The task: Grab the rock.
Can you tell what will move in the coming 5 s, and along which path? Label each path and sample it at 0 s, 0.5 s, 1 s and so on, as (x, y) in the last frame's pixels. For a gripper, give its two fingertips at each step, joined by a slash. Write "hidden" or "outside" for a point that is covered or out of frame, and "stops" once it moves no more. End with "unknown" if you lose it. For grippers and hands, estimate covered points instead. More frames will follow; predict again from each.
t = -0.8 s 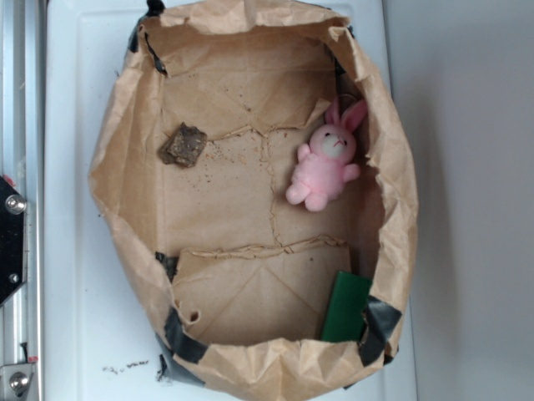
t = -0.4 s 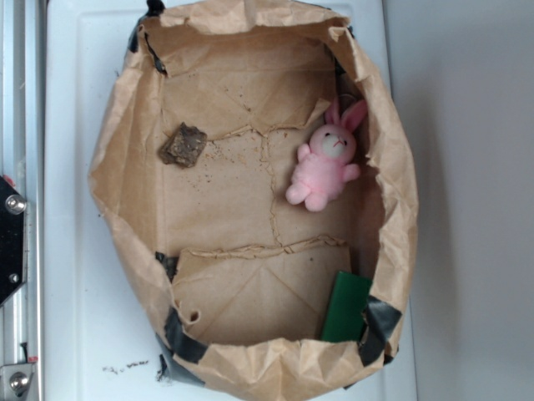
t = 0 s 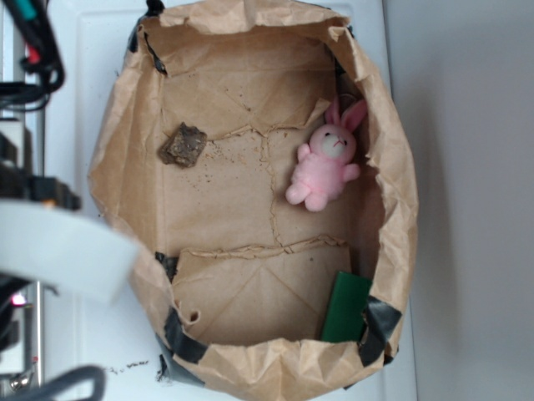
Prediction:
black robot gripper: outside outside (239, 219)/(239, 125) (232, 205)/(235, 114) (213, 195)/(218, 114) (203, 179)/(207, 111) (193, 171)/(201, 109) (188, 170)/(200, 109) (174, 174)/(187, 114) (165, 177)/(176, 122) (168, 173)/(175, 129)

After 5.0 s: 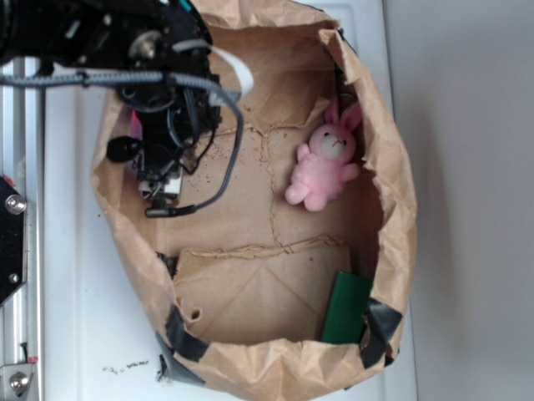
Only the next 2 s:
brown rock: (176, 149) hidden hidden hidden (243, 115)
black robot gripper: (168, 173)/(175, 129) (170, 179)/(174, 137) (176, 173)/(177, 130) (205, 156)/(199, 112) (259, 145)/(244, 92)

